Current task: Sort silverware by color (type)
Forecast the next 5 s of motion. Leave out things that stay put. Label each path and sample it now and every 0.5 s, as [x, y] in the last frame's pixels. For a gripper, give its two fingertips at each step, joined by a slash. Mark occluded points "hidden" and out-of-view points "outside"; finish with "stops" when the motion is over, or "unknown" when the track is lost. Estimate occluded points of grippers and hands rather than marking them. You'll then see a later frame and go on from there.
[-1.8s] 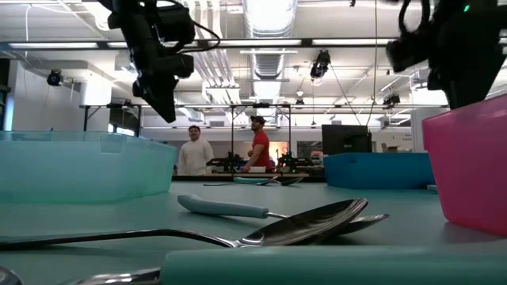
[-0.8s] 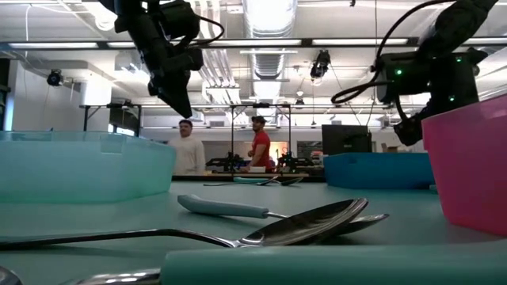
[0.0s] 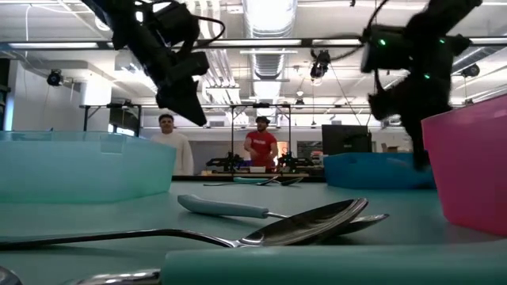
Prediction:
light blue handled spoon: [429, 166] [341, 116] [295, 92] [267, 87] [241, 97] [246, 91] [240, 95] [225, 89] [123, 79] hidden hidden
robot's left gripper: [202, 124]/[204, 122] [230, 99]/[231, 96] [239, 76]/[240, 66] [244, 61]/[247, 51] [240, 70]/[244, 61] [240, 67]/[241, 65] [239, 69]/[239, 68] [227, 61]/[227, 60] [159, 58]/[159, 57] [88, 112]/[86, 106] [137, 95]/[134, 83]
robot's right gripper: [417, 167]/[417, 168] [306, 99]/[306, 100] [287, 71]/[287, 72] [259, 76]/[260, 76] [230, 80]/[230, 80] [234, 76]/[234, 76] [250, 76]/[253, 78] [297, 97]/[300, 98] [306, 115]/[311, 114] [304, 120]/[310, 119] [289, 137]/[294, 134]

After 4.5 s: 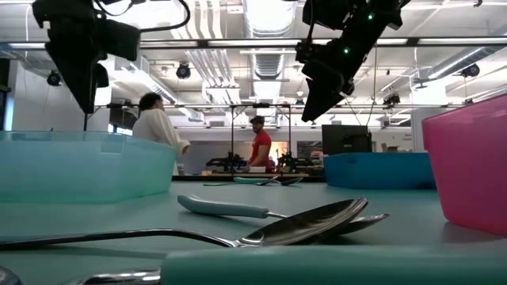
teal handled spoon: [268, 181] [268, 181] [268, 181] [268, 181] [270, 181] [277, 174] [308, 138] [342, 117] hidden hidden hidden
robot's left gripper: [88, 112]/[86, 106] [137, 95]/[134, 83] [144, 91]/[142, 79] [146, 90]/[143, 79] [145, 90]/[142, 79] [145, 91]/[142, 79] [154, 92]/[154, 83] [159, 92]/[160, 85] [160, 92]/[162, 84] [157, 96]/[158, 87] [158, 95]/[159, 86]
robot's right gripper: [304, 120]/[310, 119] [289, 137]/[294, 134] [274, 164]/[283, 162] [256, 173]/[266, 171] [257, 184]/[266, 183] [259, 182]/[261, 182] [272, 137]/[273, 137] [343, 128]/[344, 128] [371, 149]/[374, 148] [349, 135]/[355, 135] [283, 145]/[286, 145]

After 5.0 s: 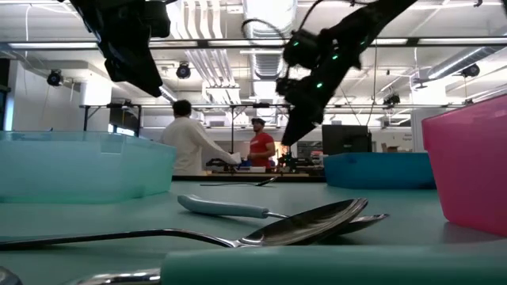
all-metal spoon: [241, 183] [241, 183] [241, 183] [241, 183] [251, 165] [278, 140] [323, 108] [396, 64] [473, 31] hidden hidden
robot's left gripper: [158, 95]/[159, 86] [151, 100]/[151, 91] [150, 100]/[149, 93] [150, 100]/[150, 93] [145, 127]/[146, 122] [183, 116]/[187, 111] [187, 96]/[194, 93] [181, 98]/[190, 97] [181, 99]/[190, 98] [192, 102]/[199, 97] [193, 86]/[191, 72]
robot's right gripper: [283, 145]/[286, 145] [254, 167]/[257, 166] [246, 185]/[249, 184] [249, 190]/[249, 190] [256, 166]/[256, 166] [283, 140]/[283, 140] [324, 113]/[324, 113] [412, 69]/[412, 70] outside outside [465, 46]/[457, 68]

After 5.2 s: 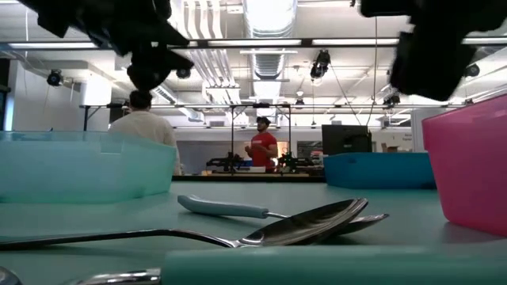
light blue handled spoon: [281, 215] [281, 215] [278, 215] [285, 204] [286, 155] [278, 84] [236, 71] [222, 64] [210, 73] [198, 83] [143, 111]
robot's left gripper: [191, 66]/[188, 47] [187, 25]/[182, 5] [177, 14]/outside [166, 1]/outside [137, 49]/[133, 38] [177, 56]/[176, 43] [185, 60]/[185, 46] [194, 51]/[198, 39] [202, 41]/[202, 38] [197, 43]/[198, 42] [140, 84]/[139, 82]
robot's right gripper: [409, 67]/[402, 87] [295, 126]/[298, 150] [255, 222]/[265, 222] [282, 236]/[282, 235] [292, 133]/[292, 133] [280, 94]/[281, 94] [232, 68]/[232, 68] [220, 59]/[220, 59] [216, 54]/[216, 54] [224, 54]/[230, 53] [242, 91]/[251, 97]

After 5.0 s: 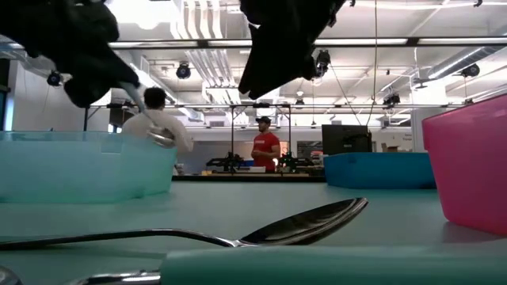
light blue handled spoon: [143, 111] [64, 124] [22, 154] [16, 196] stops
all-metal spoon: [179, 233] [179, 233] [179, 233] [179, 233] [189, 228] [203, 221] hidden hidden hidden hidden hidden
robot's left gripper: [140, 84]/[139, 82] [74, 93]/[73, 89] [54, 79]/[47, 68] [65, 49]/[54, 32] [65, 48]/[53, 32] [65, 57]/[53, 42] [72, 94]/[64, 83] outside outside outside outside
robot's right gripper: [242, 91]/[251, 97] [218, 94]/[225, 108] [195, 98]/[203, 128] [166, 220]/[180, 231] [196, 266]/[196, 266] [232, 130]/[232, 130] outside outside outside outside outside

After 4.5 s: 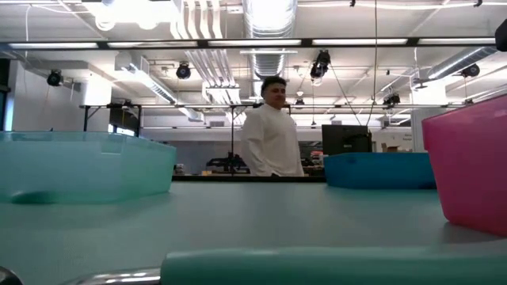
all-metal spoon: hidden hidden hidden hidden hidden [130, 1] [159, 3] [174, 7] [230, 98] [301, 194] [302, 195]
robot's right gripper: outside outside outside outside outside outside outside outside outside outside [323, 90]/[318, 98]

